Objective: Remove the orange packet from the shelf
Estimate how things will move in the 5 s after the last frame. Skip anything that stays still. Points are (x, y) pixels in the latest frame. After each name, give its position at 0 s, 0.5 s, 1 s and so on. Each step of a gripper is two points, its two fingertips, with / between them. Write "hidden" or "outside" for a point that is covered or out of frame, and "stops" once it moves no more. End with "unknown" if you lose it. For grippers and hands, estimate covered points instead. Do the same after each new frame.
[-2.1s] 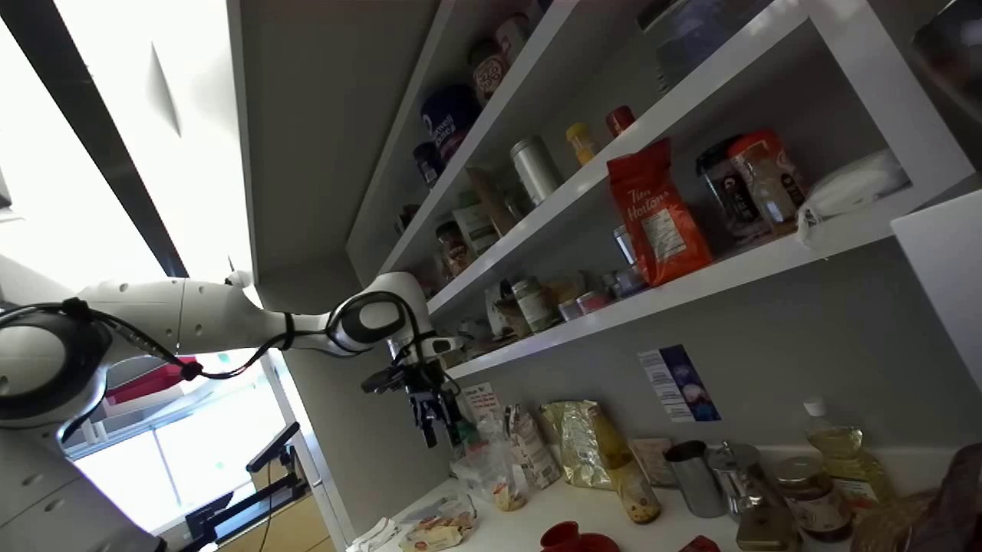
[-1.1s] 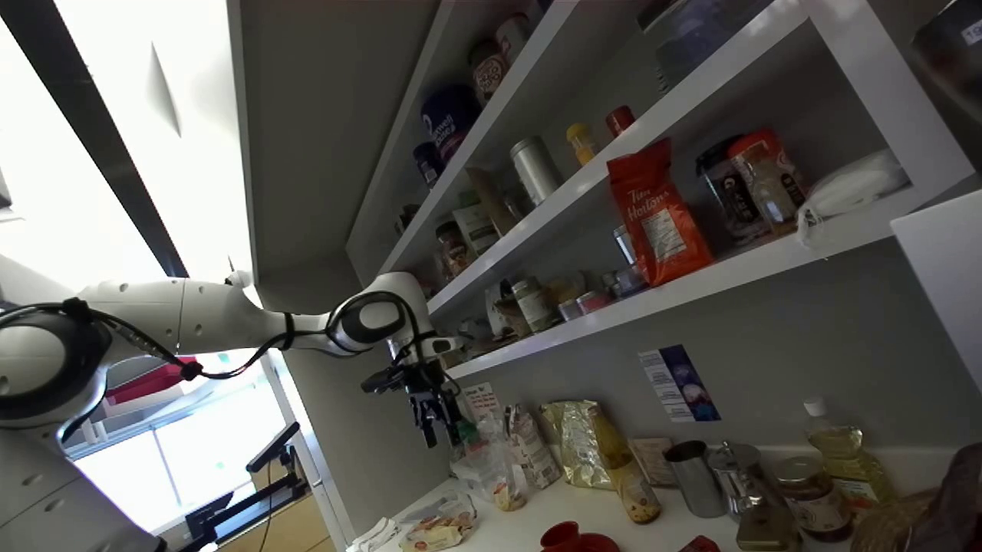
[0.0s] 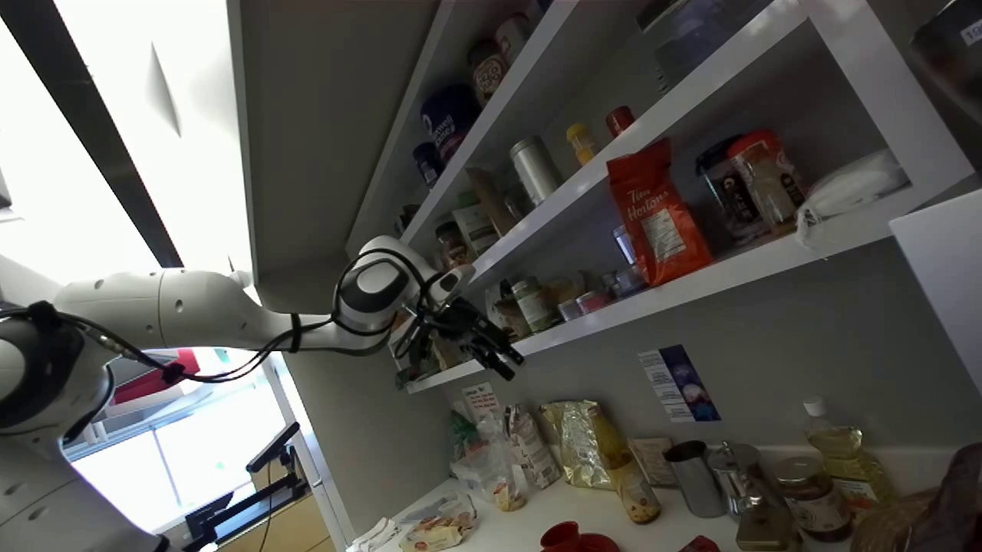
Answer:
gripper: (526, 365)/(516, 377) (534, 325)/(532, 331) (572, 281)/(566, 282) (610, 233)/(600, 239) (621, 219)/(611, 231) (630, 228)/(620, 241) (648, 240)/(637, 252) (648, 231)/(637, 244) (649, 230)/(635, 242) (663, 230)/(651, 239) (662, 235)/(660, 237)

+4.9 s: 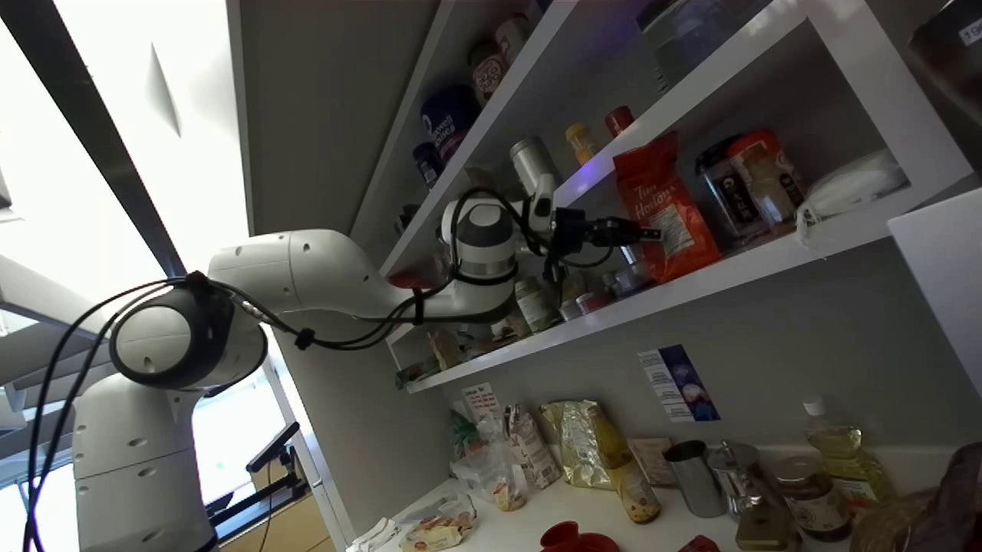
orange coffee packet: (666, 210) (646, 219) (618, 227) (559, 278) (496, 342) (456, 406) (446, 450) (458, 471) (476, 484) (489, 496) (498, 508)
gripper: (663, 234)/(659, 237) (652, 240)/(651, 240) (619, 253)/(618, 253) (562, 283)/(561, 284) (493, 360)/(492, 361) (446, 423)/(446, 423) (438, 467)/(437, 467) (446, 496)/(445, 497) (470, 492)/(469, 493) (484, 509)/(483, 510) (487, 518)/(486, 518)

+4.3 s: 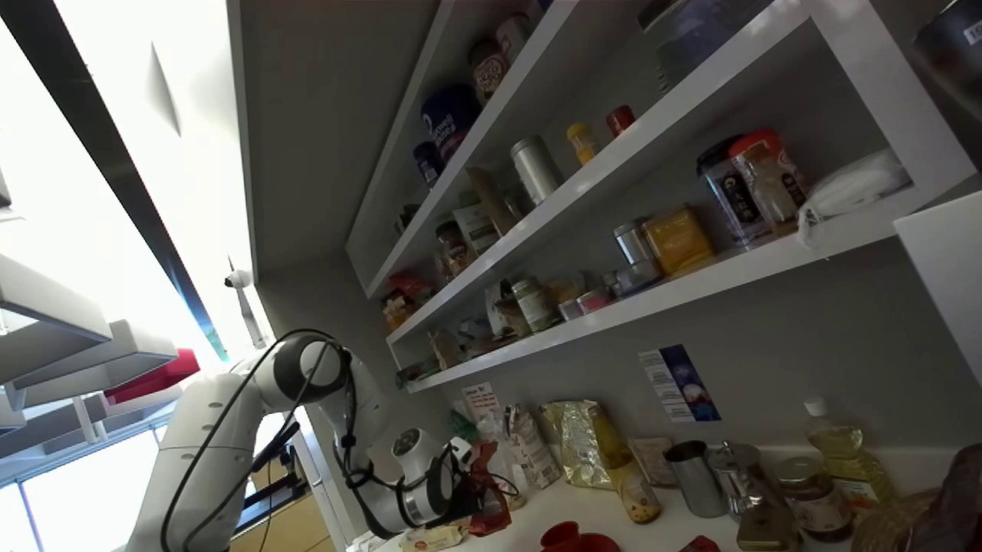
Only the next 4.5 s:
orange coffee packet: (486, 492) (495, 504) (504, 515) stops
gripper: (480, 505)/(479, 505) (485, 514)/(484, 515) (497, 524)/(494, 525) (500, 526)/(499, 526) (502, 529)/(485, 539) (489, 534)/(457, 550) (469, 526)/(434, 531) (466, 455)/(432, 457) (439, 452)/(403, 451) (433, 449)/(395, 447)

